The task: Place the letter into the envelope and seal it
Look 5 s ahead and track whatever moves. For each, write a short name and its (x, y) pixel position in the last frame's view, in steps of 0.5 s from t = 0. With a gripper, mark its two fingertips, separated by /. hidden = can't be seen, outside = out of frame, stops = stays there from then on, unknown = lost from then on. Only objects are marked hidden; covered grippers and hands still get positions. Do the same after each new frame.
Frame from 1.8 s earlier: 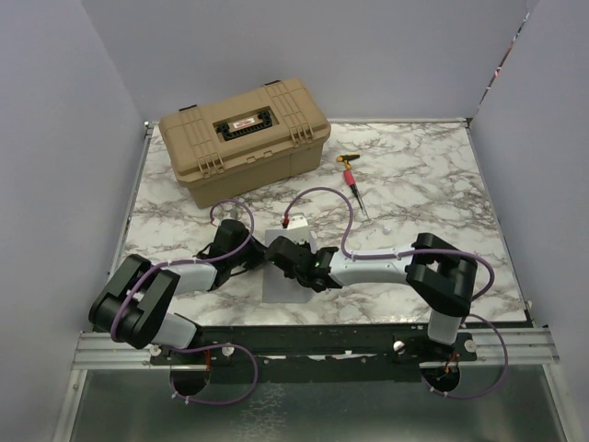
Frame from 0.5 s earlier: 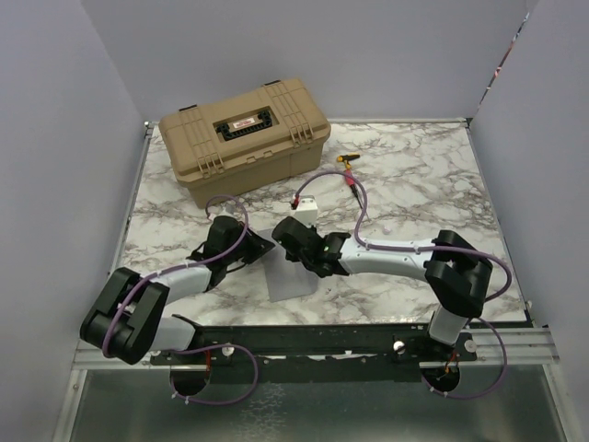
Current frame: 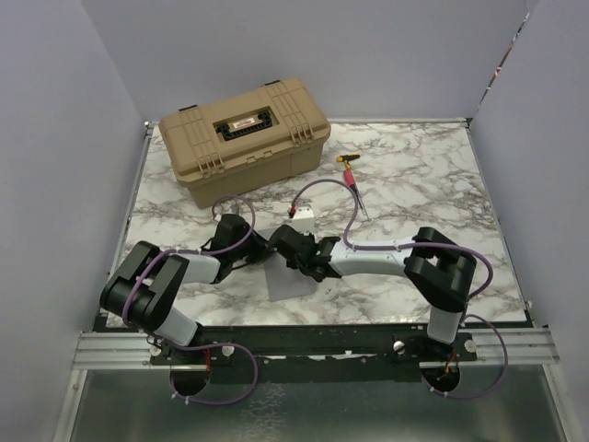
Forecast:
grey envelope: (286, 263) (286, 262) (281, 261) (280, 262) (278, 262) (276, 262) (274, 262) (277, 261) (274, 261) stops
robot's left gripper: (277, 246)/(277, 246) (274, 244)/(274, 244) (276, 243)/(276, 243) (276, 243)/(276, 243) (274, 244)/(274, 244) (273, 245)/(273, 245) (271, 244)/(271, 244) (271, 243)/(271, 243) (270, 244)/(270, 244) (267, 244)/(267, 244) (249, 252)/(262, 240)
robot's right gripper: (291, 253)/(296, 253) (285, 248)/(291, 247) (287, 260)/(293, 259) (284, 266)/(289, 264) (283, 259)/(288, 258) (279, 263)/(284, 261) (281, 248)/(286, 247) (278, 251)/(283, 250) (275, 258)/(280, 257) (271, 264)/(276, 262) (275, 258)/(280, 256)

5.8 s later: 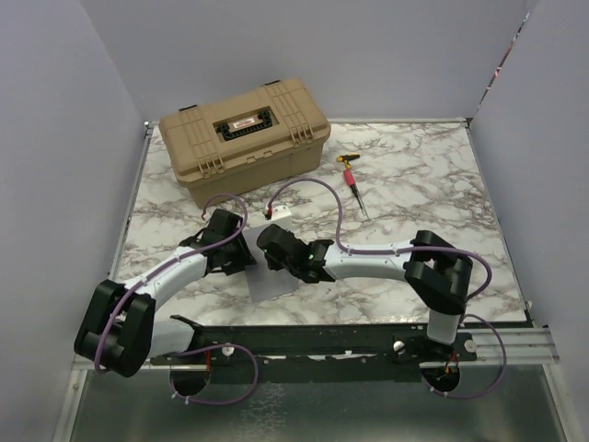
grey envelope: (271, 262) (273, 259) (275, 256) (277, 252) (280, 248) (282, 245) (282, 243) (283, 241) (285, 235) stops
robot's left gripper: (246, 266)/(255, 261) (247, 265)/(254, 261) (251, 258)/(254, 257) (258, 246)/(261, 244) (261, 242)/(262, 242) (262, 240)/(263, 240) stops
robot's right gripper: (268, 254)/(273, 252) (266, 258)/(271, 256) (267, 250)/(272, 248) (270, 252)/(275, 250) (275, 255)/(280, 253) (280, 240)/(285, 239) (273, 232)/(278, 231) (283, 239)/(288, 239) (280, 231)/(285, 231) (274, 227)/(279, 227) (270, 223)/(275, 223)

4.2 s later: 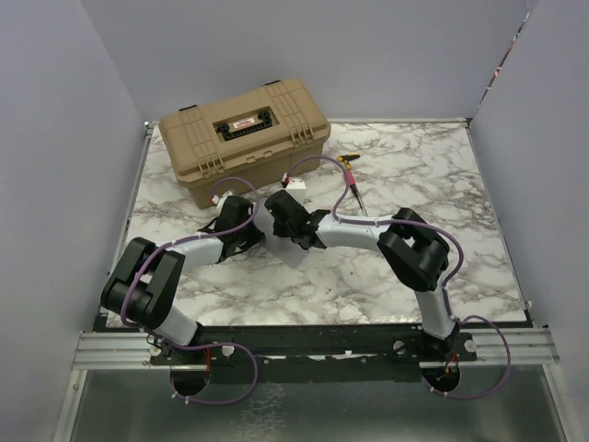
grey envelope: (287, 231) (287, 231) (285, 237) (282, 242) (280, 248) stops
green and white glue stick: hidden hidden hidden hidden (298, 234) (338, 231) (361, 234) (376, 235) (378, 235) (378, 235) hidden
robot's left gripper: (262, 237)/(262, 237) (262, 237)/(262, 237) (262, 236)/(262, 236) (261, 237)/(261, 237) (259, 239)/(259, 239) (255, 240)/(273, 231) (252, 242)/(273, 233) (253, 243)/(273, 234) (254, 245)/(274, 237) (253, 244)/(258, 241) (250, 249)/(252, 247)
robot's right gripper: (277, 226)/(282, 225) (271, 226)/(276, 225) (270, 223)/(275, 222) (283, 236)/(288, 236) (294, 230)/(299, 230) (335, 229)/(339, 231) (364, 237)/(367, 241) (368, 233)/(369, 239) (368, 227)/(373, 242) (341, 227)/(343, 229) (318, 233)/(320, 235)

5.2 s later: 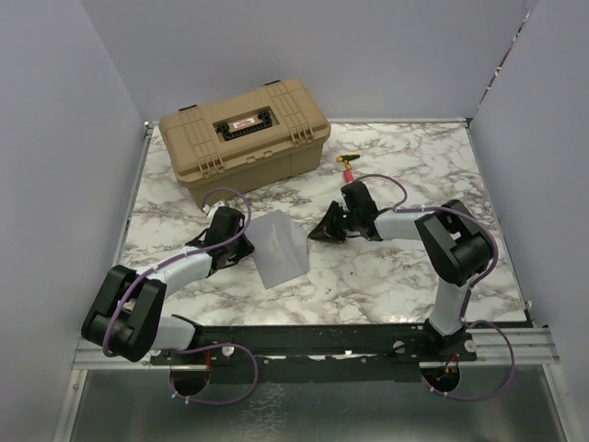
grey envelope: (279, 249) (276, 249) (275, 248) (276, 248) (276, 248) (281, 260) (284, 268) stops
robot's left gripper: (250, 248)/(253, 247) (252, 247)/(254, 245) (253, 246)/(255, 245) (253, 246)/(256, 245) (258, 229)/(261, 227) (274, 228)/(276, 227) (279, 243)/(279, 243) stops
robot's right gripper: (309, 236)/(311, 237) (292, 235)/(294, 236) (277, 236)/(279, 236) (279, 241)/(281, 241) (278, 243)/(281, 242) (284, 256)/(287, 255) (287, 262)/(291, 261) (283, 256)/(286, 255) (276, 255)/(281, 254) (278, 257)/(281, 256) (278, 262)/(282, 260)

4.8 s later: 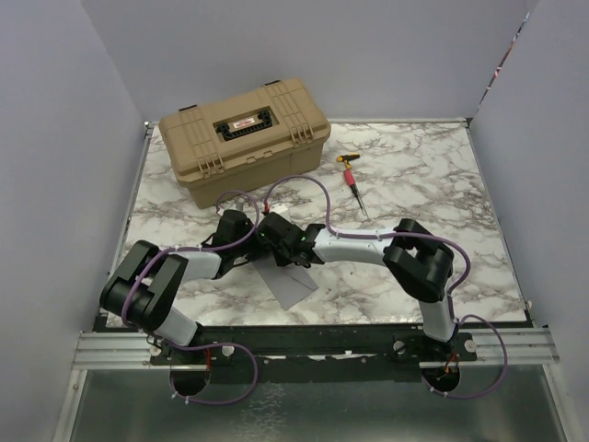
robot's right gripper: (277, 260)/(281, 258) (280, 268)/(284, 266) (284, 269)/(286, 268) (296, 278)/(298, 278) (287, 262)/(290, 261) (276, 252)/(278, 252) (277, 253)/(279, 253) (279, 257)/(280, 257) (285, 264)/(285, 264) (292, 269)/(292, 268) (306, 271)/(308, 270)

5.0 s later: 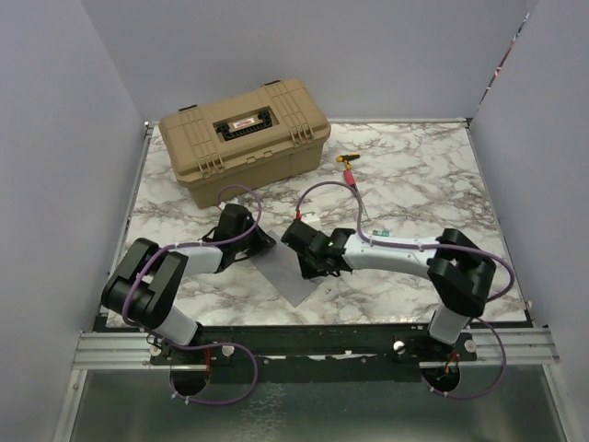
green and white glue stick: (378, 235) hidden hidden (378, 235) (379, 235) (381, 235) hidden hidden (338, 180) (328, 187) (316, 196)
robot's left gripper: (275, 241)/(275, 241) (260, 232)/(271, 228) (245, 237)/(265, 231) (245, 224)/(268, 220) (247, 219)/(271, 216) (248, 217)/(273, 215) (248, 218)/(273, 215) (248, 216)/(273, 213) (271, 196)/(287, 198) (301, 191)/(312, 200) (301, 189)/(312, 201)
robot's right gripper: (306, 271)/(308, 271) (345, 226)/(366, 226) (383, 224)/(404, 219) (383, 236)/(396, 228) (379, 236)/(386, 229) (375, 234)/(380, 228) (375, 240)/(382, 233) (376, 236)/(378, 235) (341, 186)/(342, 184) (312, 194)/(312, 193) (309, 201)/(308, 199)

